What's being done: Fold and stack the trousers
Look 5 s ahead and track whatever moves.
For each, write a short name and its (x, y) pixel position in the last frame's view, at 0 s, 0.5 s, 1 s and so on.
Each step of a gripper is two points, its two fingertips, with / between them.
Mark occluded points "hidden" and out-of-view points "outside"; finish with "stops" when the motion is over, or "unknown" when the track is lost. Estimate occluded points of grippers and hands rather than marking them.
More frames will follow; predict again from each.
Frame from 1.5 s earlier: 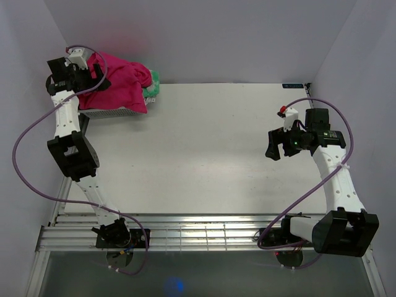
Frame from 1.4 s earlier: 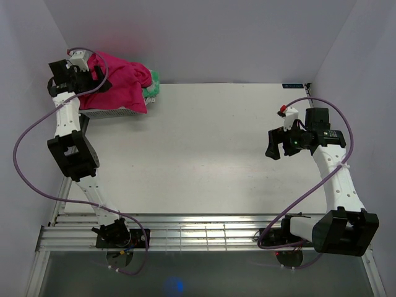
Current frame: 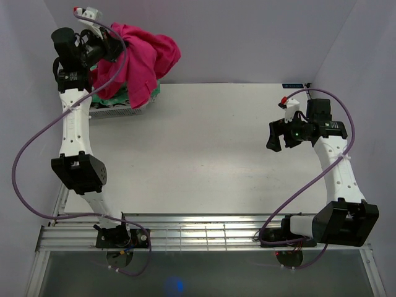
pink trousers: (139, 63) (211, 117) (217, 141) (219, 133) (218, 137) (221, 136) (235, 133) (234, 133) (234, 133) (234, 132) (232, 143)
robot's left gripper: (127, 41)/(127, 41) (198, 88)/(198, 88) (210, 124)/(210, 124) (211, 119)/(224, 115) (158, 106)/(174, 110) (150, 131)/(165, 137) (144, 138)/(159, 144) (145, 142)/(159, 145) (145, 142)/(159, 144) (150, 141)/(152, 142) (125, 140)/(125, 140)
robot's right gripper: (267, 145)/(283, 139) (268, 139)/(284, 133) (274, 140)/(290, 138) (270, 146)/(283, 147) (262, 156)/(272, 159) (271, 153)/(271, 153) (292, 110)/(306, 106) (270, 154)/(283, 158) (253, 174)/(262, 181) (271, 166)/(271, 166) (304, 169)/(304, 169)

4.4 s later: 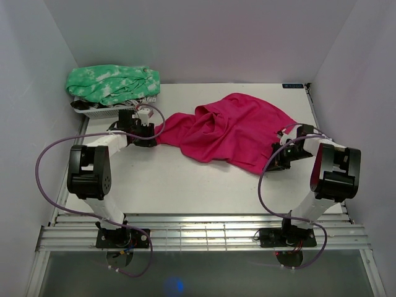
pink trousers: (234, 131) (232, 139) (230, 154) (222, 152) (220, 152) (220, 152) (220, 152) (219, 154) (218, 156) (216, 158) (214, 162)
robot's left gripper: (149, 142)/(156, 143) (130, 135)/(130, 135) (100, 157)/(100, 157) (97, 131)/(102, 131) (112, 139)/(123, 141) (193, 156)/(199, 164) (216, 154)/(222, 161) (202, 162)/(202, 162) (156, 168)/(156, 168) (175, 186)/(179, 196) (197, 149)/(201, 164)
robot's right gripper: (264, 170)/(264, 170) (300, 166)/(300, 166) (317, 172)/(317, 172) (313, 176)/(313, 176) (311, 179)/(311, 179) (310, 178)/(310, 178) (310, 177)/(310, 177) (311, 175)/(311, 175) (312, 174)/(312, 174) (313, 173)/(313, 173) (313, 174)/(317, 174)

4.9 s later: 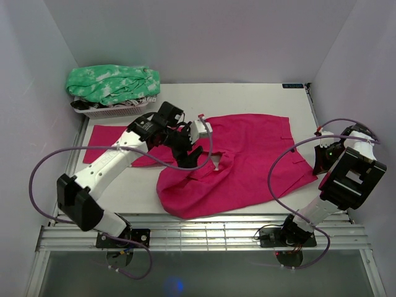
pink trousers: (214, 162) (214, 162) (213, 162) (211, 163) (209, 162) (212, 152) (209, 155) stops
robot's left gripper: (192, 151)/(197, 168) (200, 157)/(203, 168) (200, 166)/(201, 170) (180, 157)/(180, 157) (148, 148)/(148, 148) (76, 159)/(76, 159) (80, 168)/(80, 168) (79, 170)/(91, 169) (85, 165)/(94, 164) (85, 163)/(85, 163) (78, 172)/(78, 172)
robot's right gripper: (314, 174)/(314, 174) (308, 155)/(326, 151) (274, 149)/(283, 147) (274, 153)/(283, 152) (279, 152)/(286, 151) (285, 150)/(292, 150) (288, 150)/(296, 150) (287, 149)/(295, 149) (287, 149)/(295, 148) (289, 148)/(294, 148) (291, 146)/(293, 146)

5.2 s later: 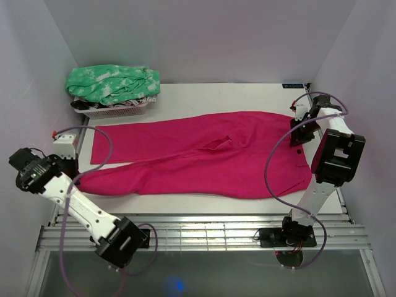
robot's left gripper: (79, 175)/(79, 175) (85, 151)/(85, 151) (68, 141)/(84, 142) (91, 184)/(97, 191) (90, 180)/(93, 188) (90, 175)/(96, 184) (87, 173)/(93, 181) (85, 173)/(91, 182) (85, 186)/(87, 191) (89, 195)/(92, 200) (85, 190)/(88, 195)
robot's right gripper: (291, 146)/(293, 145) (293, 139)/(294, 139) (296, 127)/(309, 124) (305, 180)/(312, 174) (300, 197)/(301, 188) (304, 195)/(304, 186) (311, 186)/(312, 176) (308, 188)/(308, 184) (310, 182)/(310, 182) stops

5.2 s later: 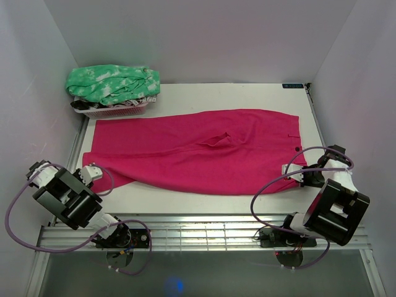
pink trousers: (204, 153) (204, 153) (205, 157) (207, 162) (209, 158) (216, 158) (220, 160) (220, 160) (220, 160) (224, 154) (224, 150)
robot's left gripper: (85, 189)/(88, 194) (89, 193)/(89, 193) (80, 204)/(80, 204) (71, 207)/(71, 207) (58, 166)/(58, 166) (51, 149)/(51, 149) (113, 142)/(118, 155) (119, 148)/(124, 156) (123, 160)/(126, 165) (113, 147)/(113, 147) (93, 123)/(93, 123)
robot's right gripper: (309, 182)/(309, 182) (310, 181)/(310, 181) (320, 183)/(320, 183) (326, 197)/(326, 197) (332, 176)/(332, 176) (355, 150)/(355, 150) (340, 166)/(340, 166) (342, 167)/(342, 167) (343, 168)/(343, 168) (353, 160)/(353, 160) (359, 148)/(359, 148)

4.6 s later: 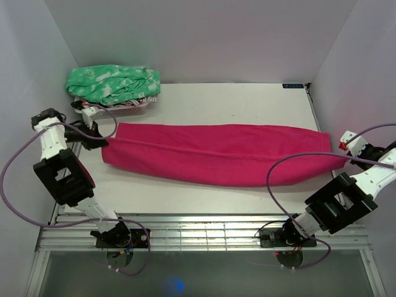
robot's left gripper: (108, 143)/(108, 143) (93, 123)/(93, 123) (91, 115)/(91, 115) (89, 121)/(89, 121) (90, 131)/(90, 131) (94, 126)/(94, 126) (98, 126)/(98, 126) (110, 121)/(110, 121) (110, 126)/(114, 127) (105, 125)/(116, 127) (119, 149)/(127, 149)
robot's right gripper: (354, 158)/(354, 158) (362, 147)/(362, 147) (367, 156)/(367, 156) (348, 148)/(348, 147) (356, 140)/(357, 140) (344, 129)/(344, 129) (341, 131)/(341, 131) (335, 133)/(335, 133) (325, 135)/(326, 131) (325, 124)/(339, 109) (304, 159)/(312, 154)

